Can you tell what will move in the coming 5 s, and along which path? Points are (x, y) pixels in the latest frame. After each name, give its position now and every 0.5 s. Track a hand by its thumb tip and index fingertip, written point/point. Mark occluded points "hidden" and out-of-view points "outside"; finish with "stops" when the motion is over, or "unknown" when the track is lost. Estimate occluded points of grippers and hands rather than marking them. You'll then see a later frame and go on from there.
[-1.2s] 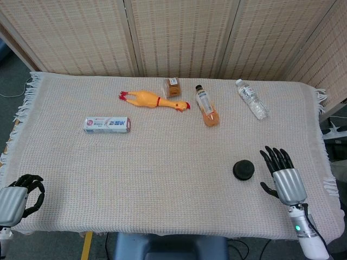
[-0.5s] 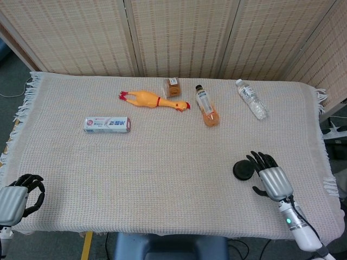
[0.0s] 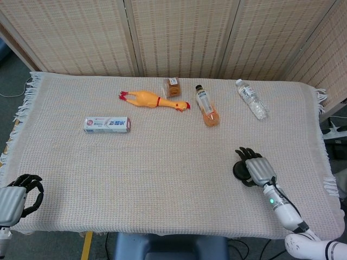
black dice cup lid: (244, 170) (244, 170) (246, 169) (246, 159) (248, 149) (252, 152) (246, 155) (242, 161) (244, 166) (244, 168) (242, 166)
black dice cup base with dice: (243, 170) (243, 170) (244, 169) (243, 159) (244, 149) (250, 152) (242, 155) (238, 160) (243, 166) (243, 168) (241, 166)
right robot hand: (242, 180)/(236, 151) (242, 181)/(235, 153) (242, 179)/(237, 155) (239, 169)/(238, 147) (240, 159)/(240, 136) (246, 162)/(246, 139) (238, 165)/(237, 142) (235, 171)/(233, 148) (241, 177)/(237, 155) (242, 178)/(237, 157) (244, 177)/(238, 149)

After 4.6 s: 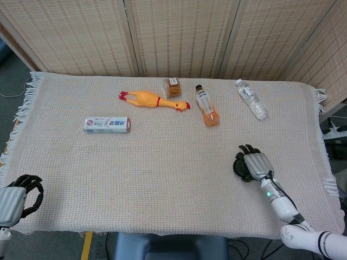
black dice cup lid: (244, 167) (241, 166) (241, 166) (242, 166) (243, 166) (243, 166) (243, 164) (252, 168) (269, 179) (267, 181) (264, 183)
right robot hand: (242, 178)/(236, 157) (245, 177)/(238, 147) (242, 175)/(236, 145) (243, 175)/(238, 151) (244, 175)/(239, 155) (244, 175)/(239, 155) (245, 173)/(240, 153) (256, 178)/(252, 158) (273, 188)/(269, 168) (273, 189)/(267, 161) (271, 189)/(264, 154)

